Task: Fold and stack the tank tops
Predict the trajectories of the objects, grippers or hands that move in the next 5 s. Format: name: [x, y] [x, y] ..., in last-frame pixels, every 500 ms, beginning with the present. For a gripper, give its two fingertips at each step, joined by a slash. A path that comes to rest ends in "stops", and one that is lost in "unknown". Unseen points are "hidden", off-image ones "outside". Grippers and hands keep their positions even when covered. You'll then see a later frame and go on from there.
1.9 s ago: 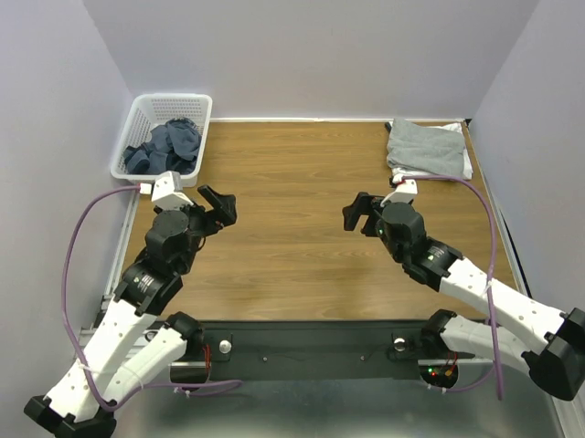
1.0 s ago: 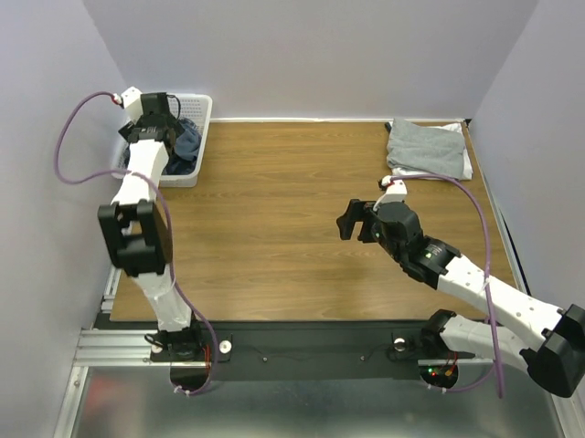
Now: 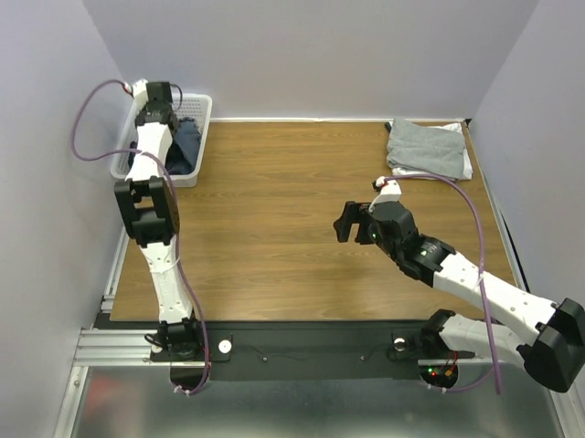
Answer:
navy blue printed tank top: [167, 148] [187, 36] [297, 177] [303, 196] [306, 204] [306, 204] [306, 204] [307, 204] [310, 204] [294, 224] [293, 225]
robot's left gripper: [165, 132]/[165, 132] [189, 7]/[189, 7] [288, 110]/[307, 105] [268, 165]/[283, 159] [285, 202]/[295, 198] [294, 209]/[294, 209] [283, 216]/[293, 212] [287, 214]/[290, 213] [282, 205]/[282, 205] [282, 277]/[282, 277] [279, 274]/[279, 274]
robot's right gripper: [334, 222]/[362, 221] [331, 208]/[360, 207] [347, 196]/[376, 197] [329, 222]/[357, 223] [342, 199]/[369, 204] [339, 196]/[365, 201] [340, 186]/[365, 193] [339, 185]/[364, 192] [340, 186]/[364, 193] [339, 190]/[363, 197] [333, 184]/[355, 190]

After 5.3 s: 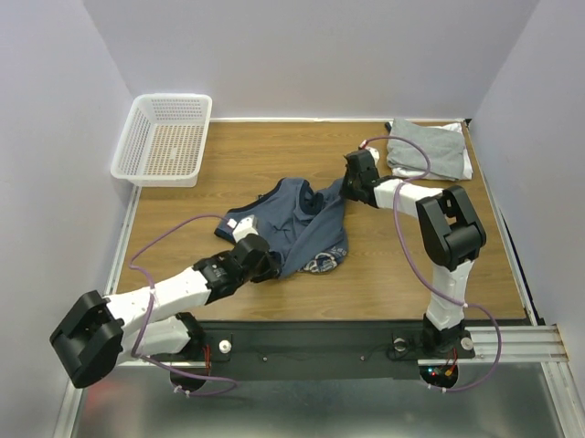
navy blue printed tank top: [292, 226] [315, 162] [302, 158] [277, 154] [277, 191] [290, 210] [302, 219] [302, 219] [300, 218] [295, 203] [292, 192]
robot's left gripper: [278, 265]/[278, 265] [245, 144]/[245, 144] [232, 121]/[232, 121] [168, 66]/[168, 66] [281, 59]/[281, 59] [268, 138]/[280, 133] [286, 267]/[293, 262] [288, 299]/[297, 294] [248, 257]/[255, 251] [248, 196]/[253, 192] [249, 176]/[262, 170]
robot's right gripper: [343, 191]/[343, 191] [390, 101]/[390, 101] [407, 91]/[407, 91] [397, 109]/[397, 109] [361, 144]/[362, 145] [368, 161]/[390, 173] [371, 186]/[393, 194] [384, 195]/[405, 203] [386, 200]/[399, 206] [372, 224]/[382, 230] [359, 214]/[376, 222]

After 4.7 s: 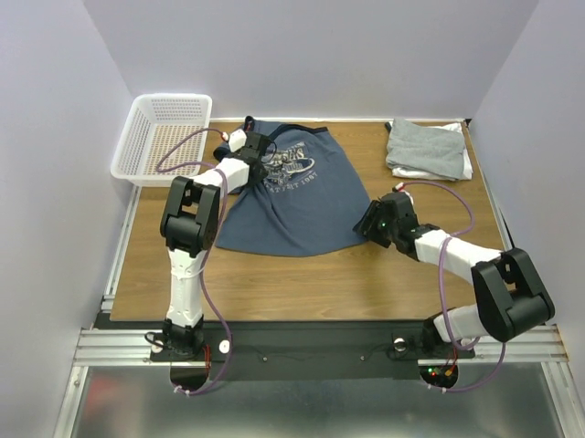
navy blue printed tank top: [292, 192] [292, 192] [292, 192] [292, 192] [292, 192] [285, 192] [283, 192] [283, 191] [282, 173] [286, 155] [301, 177]
robot's left gripper: [252, 181]/[259, 177] [233, 175]/[246, 166] [210, 240]/[220, 231] [210, 245]/[221, 236] [221, 238]/[221, 238] [206, 212]/[206, 212] [207, 220]/[207, 220] [209, 220]/[209, 220] [203, 171]/[203, 171] [145, 95]/[145, 95] [141, 45]/[141, 45]
robot's right gripper: [355, 228]/[368, 235] [369, 213]/[386, 220] [384, 223]/[394, 228] [383, 226]/[394, 231] [383, 228]/[396, 233] [375, 229]/[387, 235] [364, 236]/[374, 240] [366, 240]/[366, 240] [374, 160]/[374, 160] [454, 53]/[454, 53] [480, 1]/[480, 1]

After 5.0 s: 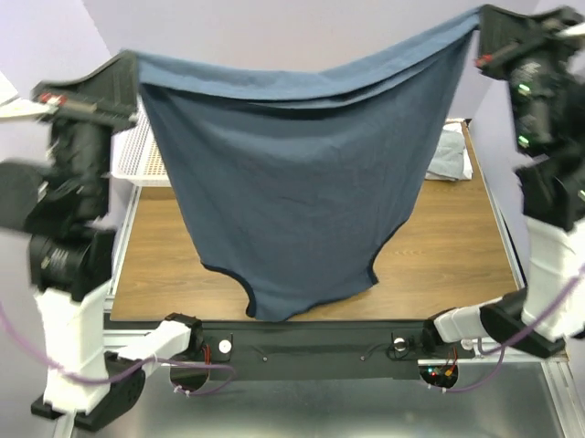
navy blue printed tank top: [302, 178] [298, 160] [320, 53] [319, 159] [320, 196] [322, 196] [324, 195] [324, 199] stops
robot's left gripper: [141, 45]/[141, 45] outside outside [252, 203]/[252, 203] [249, 243]/[249, 243] [241, 252]/[241, 252] [242, 252]/[242, 252] [236, 257]/[248, 248] [233, 185]/[244, 178] [240, 171]/[249, 169] [241, 167]/[242, 167]
robot's right gripper: [480, 1]/[480, 1] [383, 27]/[383, 27] outside [394, 191]/[394, 191] [397, 248]/[397, 248] [416, 241]/[416, 241] [431, 235]/[431, 235] [424, 232]/[437, 245] [344, 230]/[359, 235] [263, 255]/[278, 252] [238, 278]/[252, 271]

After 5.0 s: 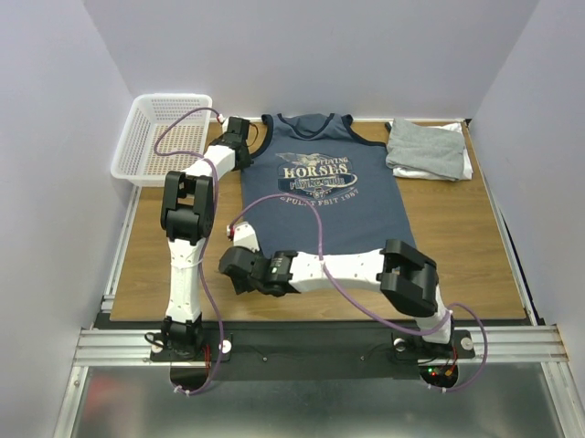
robot's left gripper: [241, 167]/[242, 167] [241, 166]/[241, 166] [241, 166]/[241, 166] [240, 166]/[240, 166] [241, 173]/[241, 173] [234, 166]/[240, 164] [231, 170]/[237, 168] [232, 185]/[239, 182] [231, 179]/[240, 176] [233, 183]/[238, 181] [235, 185]/[239, 184]
robot's right gripper: [238, 278]/[252, 271] [241, 279]/[251, 274] [234, 279]/[244, 274] [247, 279]/[247, 278] [264, 291]/[264, 291] [261, 303]/[261, 303] stops

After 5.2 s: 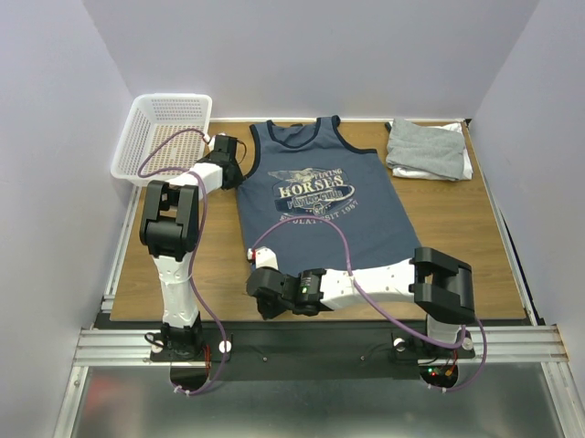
robot's left gripper: [236, 184]/[236, 184] [233, 176]/[233, 176] [240, 157]/[240, 157] [270, 153]/[270, 153] [285, 153]/[285, 153] [288, 159]/[292, 158] [271, 145]/[277, 143] [261, 166]/[267, 163] [264, 162]/[267, 161] [264, 159]/[264, 159] [255, 154]/[255, 154]
robot's right gripper: [259, 309]/[259, 309] [244, 313]/[244, 313] [255, 299]/[255, 299] [287, 292]/[287, 292] [305, 293]/[305, 293] [310, 293]/[316, 293] [300, 280]/[313, 279] [276, 283]/[289, 279] [277, 295]/[287, 291] [279, 295]/[279, 295] [252, 298]/[252, 298]

